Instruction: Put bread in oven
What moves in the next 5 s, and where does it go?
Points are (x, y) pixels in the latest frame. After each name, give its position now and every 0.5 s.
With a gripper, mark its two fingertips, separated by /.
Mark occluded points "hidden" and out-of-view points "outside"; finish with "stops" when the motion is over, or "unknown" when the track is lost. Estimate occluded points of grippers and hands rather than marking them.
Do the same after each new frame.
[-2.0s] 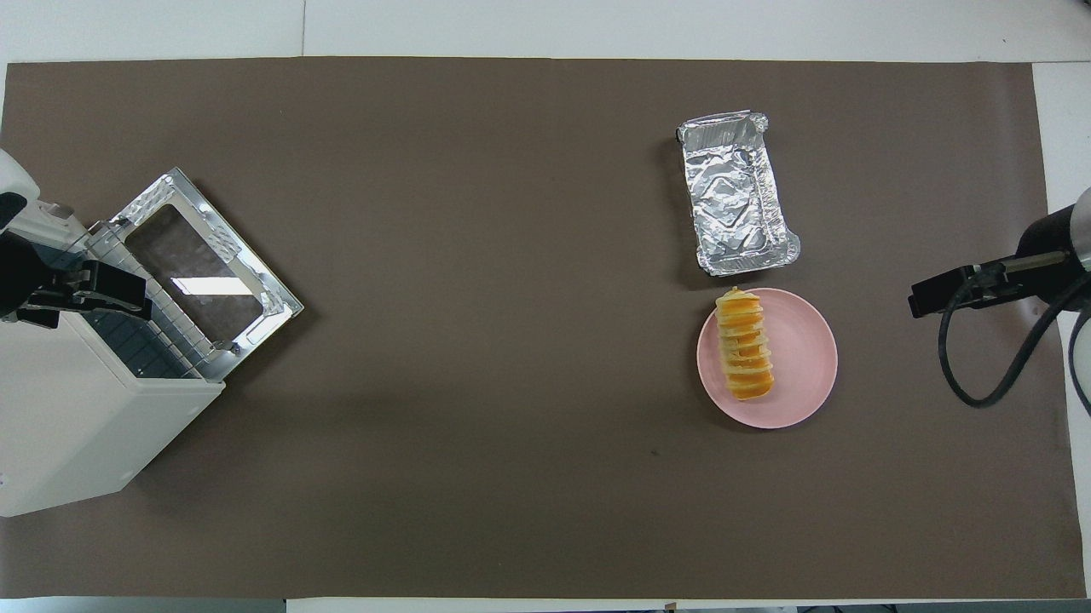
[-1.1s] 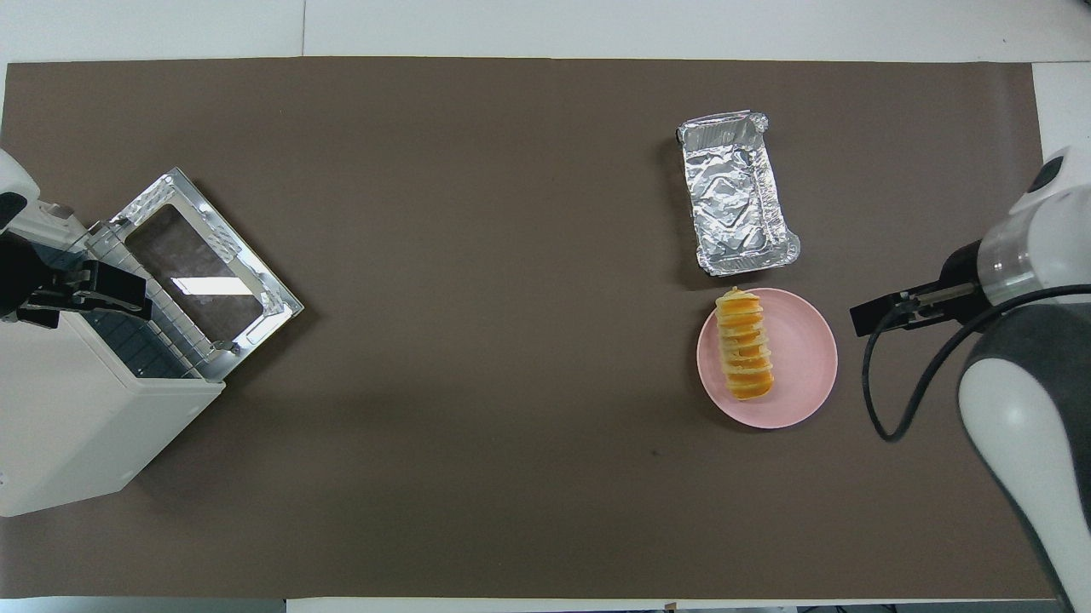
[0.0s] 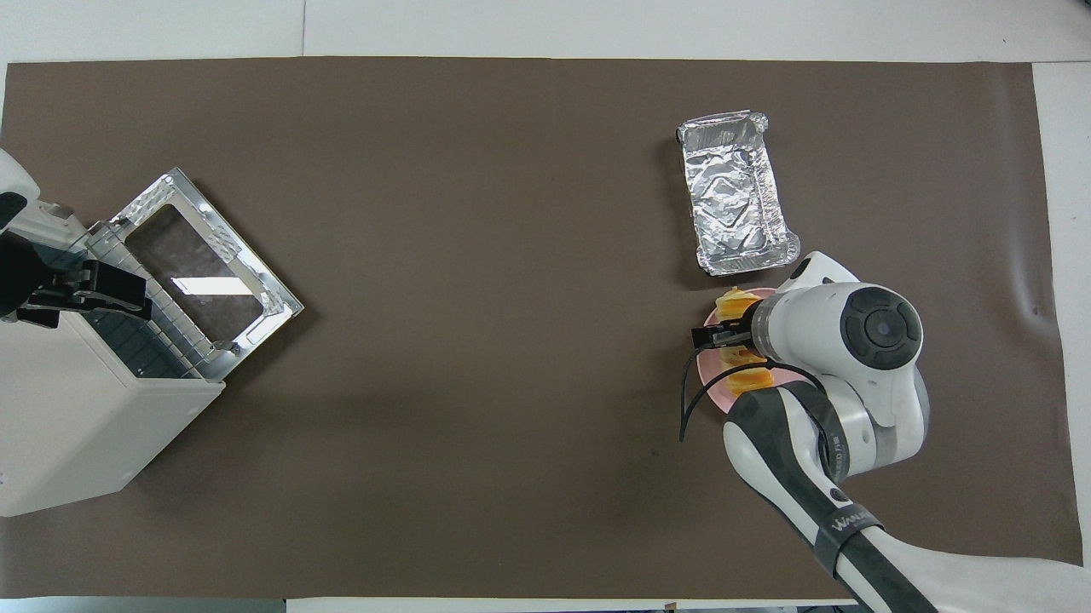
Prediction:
yellow ridged bread loaf: (745, 344) (743, 342) (750, 339) (758, 285) (753, 209) (737, 190) (724, 195) (719, 196) (722, 195) (733, 193) (721, 201)
robot's right gripper: (762, 323)/(704, 333) (749, 325)/(715, 330) (744, 326)/(731, 328) (770, 266)/(760, 268) (760, 184)/(750, 185) (728, 166)/(720, 168) (733, 178)/(702, 184) (774, 170)/(715, 181) (796, 164)/(738, 178) (771, 182)/(747, 189) (757, 188)/(756, 188)

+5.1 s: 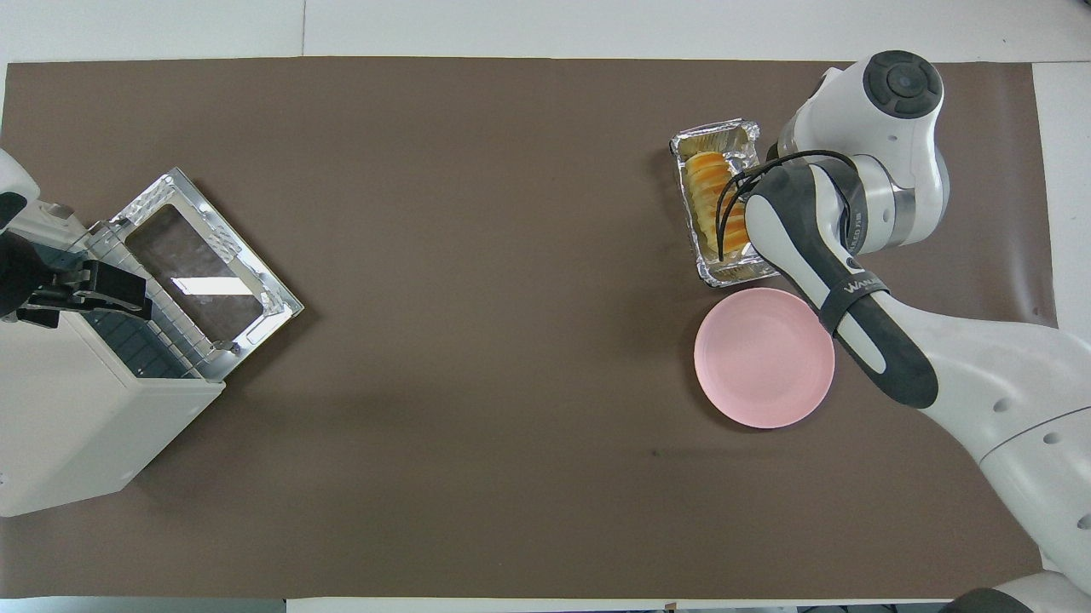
yellow ridged bread loaf: (718, 203) (693, 217) (542, 258) (459, 279) (461, 298) (465, 298) (465, 298) (465, 298) (465, 298) hidden hidden
aluminium foil tray: (730, 201) (709, 210) (543, 253) (462, 281) (462, 300) stops
robot's left gripper: (142, 308)/(54, 316) (142, 308)/(54, 316) (142, 308)/(54, 316) (142, 308)/(54, 316) (142, 308)/(54, 316) (142, 308)/(54, 316) (167, 302)/(79, 307) (324, 268)/(244, 267) (492, 271)/(427, 266) (542, 299)/(482, 295) (537, 314)/(495, 312)
robot's right gripper: (757, 189)/(756, 189) (744, 191)/(743, 191) (586, 244)/(584, 244) (512, 272)/(511, 272) (509, 289)/(508, 289) (527, 293)/(496, 296) (649, 255)/(581, 260) (842, 231)/(767, 246) (937, 260)/(853, 275) (997, 291)/(908, 302) (996, 293)/(909, 303)

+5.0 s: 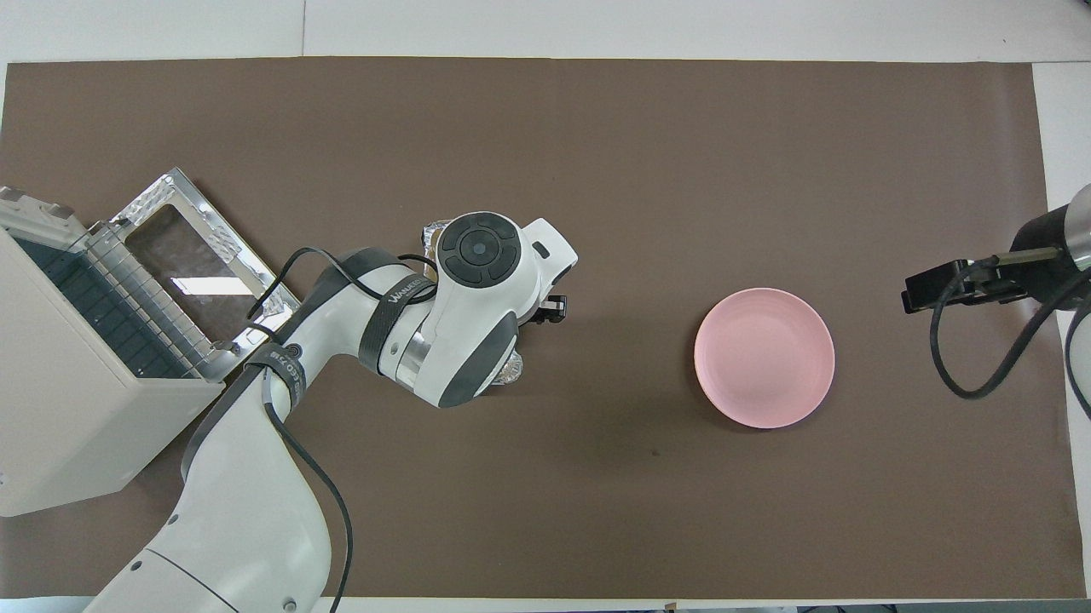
yellow ridged bread loaf: hidden hidden (400, 287) (244, 270) (178, 273) (144, 283) (117, 291) (112, 302) (106, 312) stops
aluminium foil tray: (469, 301) (467, 299) (401, 286) (244, 267) (179, 269) (146, 279) (120, 287) (115, 293) (109, 298) stops
robot's left gripper: (538, 313)/(495, 311) (519, 318)/(515, 319) (458, 281)/(457, 281) (286, 238)/(284, 239) (215, 246)/(213, 247) (194, 254)/(193, 254) (171, 264)/(170, 264) (165, 277)/(164, 278) (157, 292)/(156, 293) stops

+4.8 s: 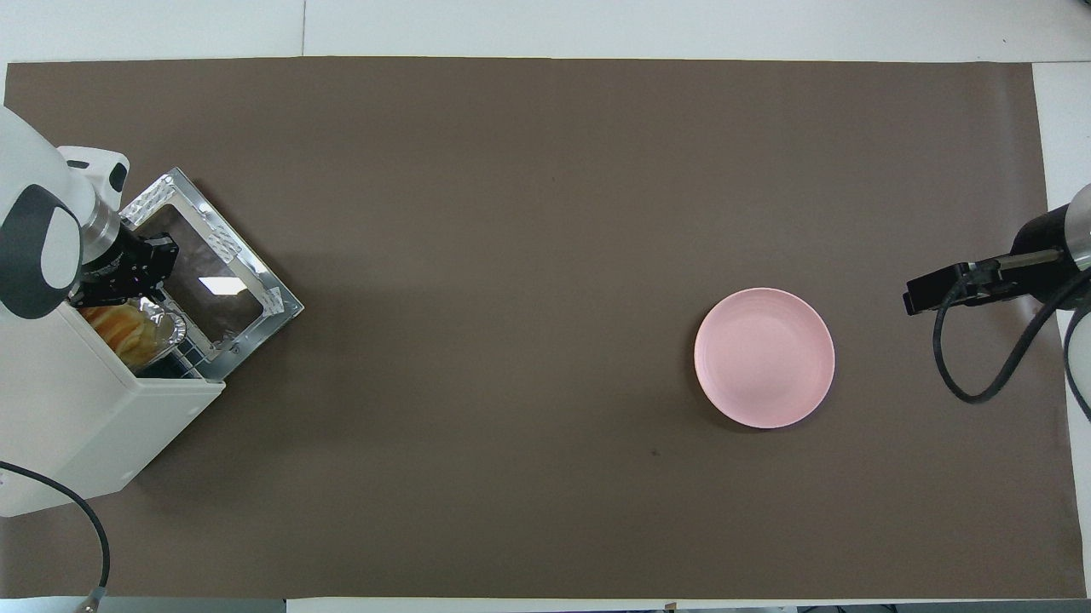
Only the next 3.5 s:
robot's left gripper: (156, 294)/(155, 295) (158, 292)/(152, 295) (172, 270)/(126, 296) (186, 222)/(114, 258) (126, 264)/(34, 286) (126, 310)/(32, 322) (130, 337)/(35, 346) (143, 330)/(51, 333)

